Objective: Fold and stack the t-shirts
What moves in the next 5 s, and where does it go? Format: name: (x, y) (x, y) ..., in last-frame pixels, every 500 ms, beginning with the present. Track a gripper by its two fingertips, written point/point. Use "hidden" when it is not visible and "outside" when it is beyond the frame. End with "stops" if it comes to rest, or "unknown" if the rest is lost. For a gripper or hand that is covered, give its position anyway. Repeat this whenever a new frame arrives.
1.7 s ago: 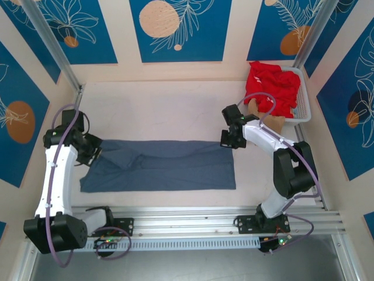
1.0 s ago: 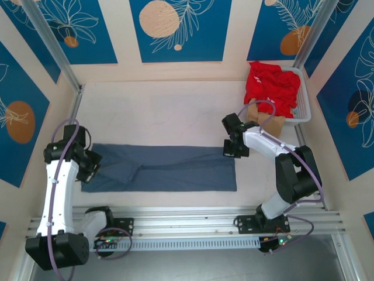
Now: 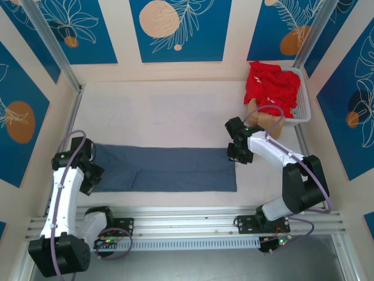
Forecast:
blue-gray t-shirt: (161, 169) (161, 169) (161, 169) (161, 170) (161, 170) (163, 163) (166, 155) (168, 147) stops
robot's left gripper: (94, 186)/(94, 186) (95, 187)/(95, 187) (96, 189)/(96, 189) (101, 195)/(101, 195) (103, 191)/(103, 191) (110, 189)/(110, 189) (114, 165)/(114, 165) (128, 156)/(132, 153) (136, 158)/(142, 157) (142, 158)/(142, 158) (147, 158)/(147, 158)
robot's right gripper: (235, 159)/(240, 160) (231, 156)/(235, 157) (229, 154)/(232, 155) (227, 153)/(230, 154) (211, 153)/(214, 154) (212, 145)/(214, 146) (216, 134)/(219, 136) (204, 133)/(209, 136) (201, 135)/(206, 138) stops

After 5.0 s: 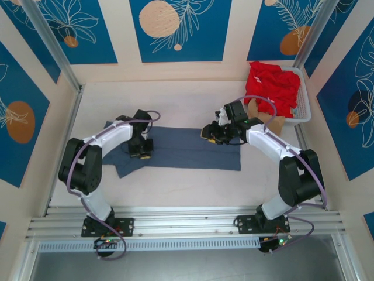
blue-gray t-shirt: (168, 148) (168, 148) (168, 148) (168, 147) (168, 147) (168, 146) (168, 146) (168, 146) (170, 145) (180, 142) (183, 141)
robot's left gripper: (147, 158)/(147, 158) (120, 149)/(128, 145) (108, 149)/(115, 145) (111, 147)/(114, 146) (110, 140)/(110, 140) (110, 128)/(110, 128) (111, 130)/(111, 130) (109, 130)/(115, 126) (134, 153)/(136, 151) (150, 122)/(152, 120) (173, 112)/(176, 109)
robot's right gripper: (202, 136)/(206, 138) (199, 134)/(204, 137) (187, 129)/(191, 132) (187, 131)/(192, 133) (188, 132)/(193, 135) (190, 132)/(194, 135) (191, 135)/(195, 138) (210, 136)/(215, 139) (219, 141)/(224, 143) (215, 165)/(220, 167) (193, 180)/(198, 184)

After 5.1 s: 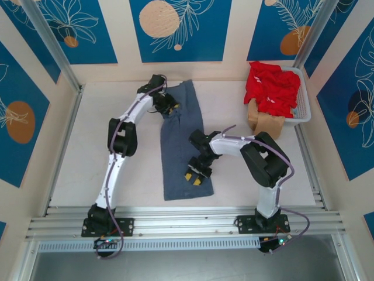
blue-gray t-shirt: (183, 140) (176, 139) (175, 138) (175, 138) (175, 138) (174, 139) (173, 140) (171, 128) (170, 121) stops
robot's left gripper: (174, 111)/(177, 107) (156, 102)/(162, 97) (154, 114)/(162, 108) (153, 196)/(161, 189) (161, 196)/(163, 195) (163, 195)/(163, 195) (159, 198)/(159, 198) (157, 162)/(157, 162) (152, 131)/(152, 131) (149, 126)/(156, 119) (148, 162)/(155, 153)
robot's right gripper: (189, 180)/(194, 183) (179, 169)/(185, 172) (203, 156)/(209, 160) (204, 170)/(211, 173) (201, 181)/(208, 184) (201, 187)/(205, 188) (201, 191)/(201, 191) (194, 155)/(195, 155) (189, 124)/(189, 124) (186, 114)/(195, 121) (195, 138)/(204, 144)

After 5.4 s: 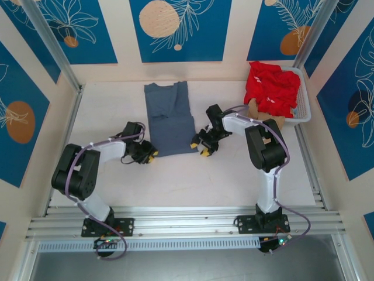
blue-gray t-shirt: (170, 119) (169, 119) (174, 135) (181, 151) (182, 150) (181, 147) (181, 145) (181, 145) (181, 145) (182, 142) (153, 129)
robot's left gripper: (154, 158)/(157, 154) (155, 156)/(155, 156) (154, 168)/(154, 168) (157, 167)/(157, 167) (157, 147)/(157, 147) (157, 130)/(157, 129) (151, 132)/(158, 123) (173, 175)/(177, 166) (181, 169)/(183, 160) (186, 163)/(187, 159) (163, 146)/(163, 146)
robot's right gripper: (193, 148)/(201, 153) (192, 148)/(192, 148) (196, 164)/(196, 164) (203, 168)/(203, 168) (202, 146)/(202, 147) (199, 128)/(199, 129) (207, 121)/(213, 128) (207, 144)/(214, 151) (212, 141)/(218, 148) (214, 144)/(219, 152) (216, 140)/(221, 147)

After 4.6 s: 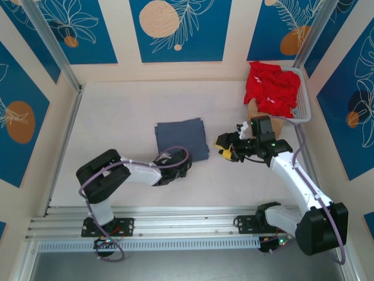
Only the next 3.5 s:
blue-gray t-shirt: (182, 142) (145, 126) (116, 111) (113, 101) stops
robot's left gripper: (186, 160)/(186, 159) (154, 143)/(154, 143) (115, 124)/(115, 124) (112, 110)/(112, 110) (102, 119)/(109, 101) (82, 142)/(99, 126) (97, 147)/(118, 142) (106, 138)/(126, 137)
robot's right gripper: (214, 144)/(219, 151) (215, 137)/(221, 144) (212, 131)/(218, 138) (211, 123)/(216, 129) (217, 113)/(229, 123) (247, 120)/(265, 130) (244, 141)/(264, 144) (241, 133)/(260, 135)

